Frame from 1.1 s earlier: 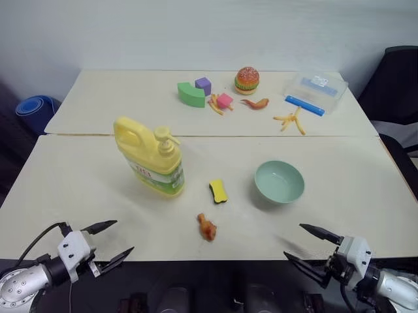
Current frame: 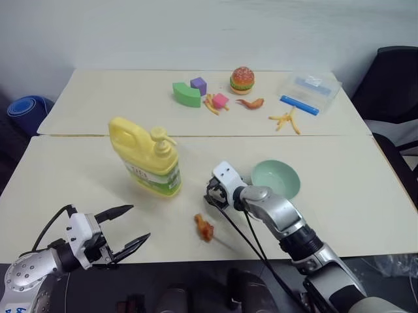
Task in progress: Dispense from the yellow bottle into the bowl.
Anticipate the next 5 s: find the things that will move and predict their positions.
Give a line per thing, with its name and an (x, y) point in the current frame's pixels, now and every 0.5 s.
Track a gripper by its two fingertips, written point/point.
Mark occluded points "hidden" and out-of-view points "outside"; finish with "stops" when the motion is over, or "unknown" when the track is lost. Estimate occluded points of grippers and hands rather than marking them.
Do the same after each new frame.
yellow and black sponge: hidden (226, 171) (285, 162) (328, 177) (317, 177) stops
toy chicken drumstick: (205, 228) (205, 228) (205, 228) (205, 228) (205, 228) (206, 222) (264, 206) (337, 191) (318, 198) (318, 198) hidden
green bowl: (276, 181) (276, 181) (276, 181) (276, 181) (276, 181) (276, 181) (276, 181) (276, 181) (276, 181) (276, 181) (259, 177)
left gripper: (134, 206)/(151, 233) (138, 202)/(155, 230) (146, 200)/(161, 228) (153, 204)/(164, 235) (150, 215)/(159, 248) (145, 216)/(155, 249) (158, 208)/(168, 240) (176, 198)/(186, 231) (169, 194)/(180, 226) (167, 191)/(180, 222) (153, 190)/(166, 219)
right gripper: (217, 185)/(208, 197) (223, 168)/(217, 176) (277, 160)/(273, 169) (327, 174)/(319, 191) (252, 193)/(244, 220) (206, 210)/(201, 230) (264, 202)/(257, 215) (335, 187)/(325, 200) (305, 179)/(291, 205) (261, 184)/(251, 200) (249, 188)/(244, 194)

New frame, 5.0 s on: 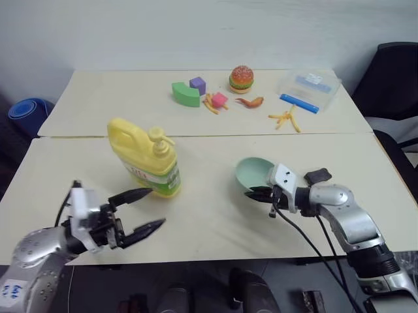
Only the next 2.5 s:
green bowl: (259, 177) (211, 157) (195, 161) (190, 162) (205, 168) (233, 179)
left gripper: (153, 190)/(166, 219) (153, 98)/(155, 102) (176, 112)/(178, 115) (174, 117)/(176, 120) (171, 121)/(172, 125) (129, 194)/(130, 198)
right gripper: (249, 188)/(244, 194) (210, 177)/(208, 186) (196, 181)/(195, 190) (193, 181)/(191, 191) (204, 185)/(202, 194) (225, 192)/(225, 202)

